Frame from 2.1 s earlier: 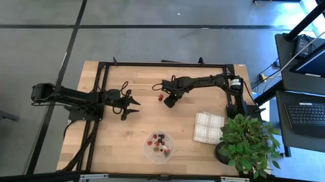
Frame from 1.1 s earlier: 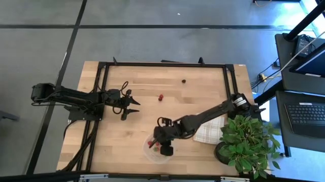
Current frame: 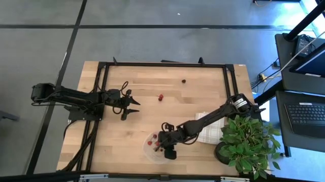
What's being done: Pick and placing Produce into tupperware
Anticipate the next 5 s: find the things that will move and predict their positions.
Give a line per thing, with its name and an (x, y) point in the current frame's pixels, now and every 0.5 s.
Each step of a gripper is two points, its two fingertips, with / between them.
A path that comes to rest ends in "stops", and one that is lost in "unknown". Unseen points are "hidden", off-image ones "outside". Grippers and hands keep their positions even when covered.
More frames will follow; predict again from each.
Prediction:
robot's right gripper: (162, 147)/(162, 143) (162, 147)/(162, 143) (162, 148)/(162, 142) (161, 149)/(162, 141) (155, 145)/(156, 137) (161, 122)/(165, 115) (170, 106)/(174, 99) (177, 94)/(183, 89) (178, 83)/(184, 80) (177, 79)/(183, 76) (179, 78)/(186, 76)

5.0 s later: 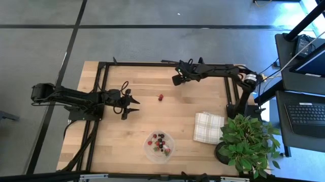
robot's right gripper: (179, 78)/(186, 76) (181, 82)/(188, 79) (181, 82)/(188, 79) (181, 83)/(187, 80) (181, 83)/(185, 81) (181, 83)/(184, 82) (174, 90)/(177, 88) (157, 118)/(159, 114) (154, 143)/(153, 139) (152, 154)/(152, 150) (152, 154)/(151, 150)

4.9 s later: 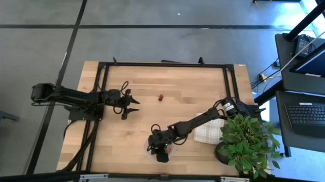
robot's left gripper: (140, 104)/(140, 110) (140, 104)/(140, 110) (140, 104)/(140, 110) (140, 104)/(140, 110) (142, 99)/(142, 105) (143, 98)/(142, 106) (146, 96)/(146, 106) (158, 96)/(157, 106) (163, 98)/(161, 107) stops
robot's right gripper: (152, 154)/(151, 150) (152, 154)/(151, 149) (156, 145)/(155, 140) (171, 124)/(171, 119) (188, 111)/(188, 106) (193, 111)/(193, 107) (192, 109)/(192, 105) stops

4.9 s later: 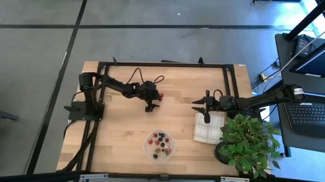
robot's left gripper: (161, 98)/(160, 107) (162, 99)/(161, 107) (162, 100)/(161, 107) (162, 101)/(161, 105) (161, 102)/(161, 104) (164, 112)/(163, 114) (163, 134)/(161, 136) (162, 140)/(161, 142) (159, 139)/(158, 141) (155, 137)/(154, 139) (156, 139)/(155, 142)

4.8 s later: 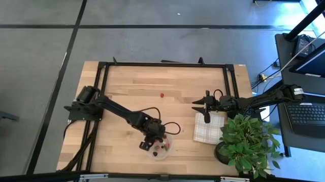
robot's left gripper: (156, 138)/(155, 140) (156, 139)/(155, 141) (156, 138)/(155, 141) (156, 137)/(154, 142) (159, 131)/(156, 137) (168, 109)/(166, 115) (166, 87)/(166, 93) (166, 85)/(166, 90) (166, 84)/(166, 89) (166, 84)/(166, 90) (164, 80)/(164, 89)

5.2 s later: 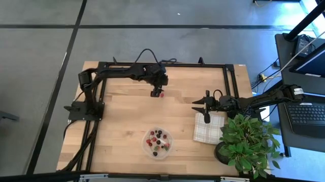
robot's left gripper: (165, 82)/(163, 91) (164, 91)/(162, 98) (163, 92)/(162, 99) (163, 91)/(161, 99) (163, 92)/(162, 100) (163, 94)/(162, 99) (163, 95)/(162, 98) (161, 98)/(160, 101) (162, 121)/(160, 124) (163, 135)/(161, 139) (165, 140)/(163, 143)

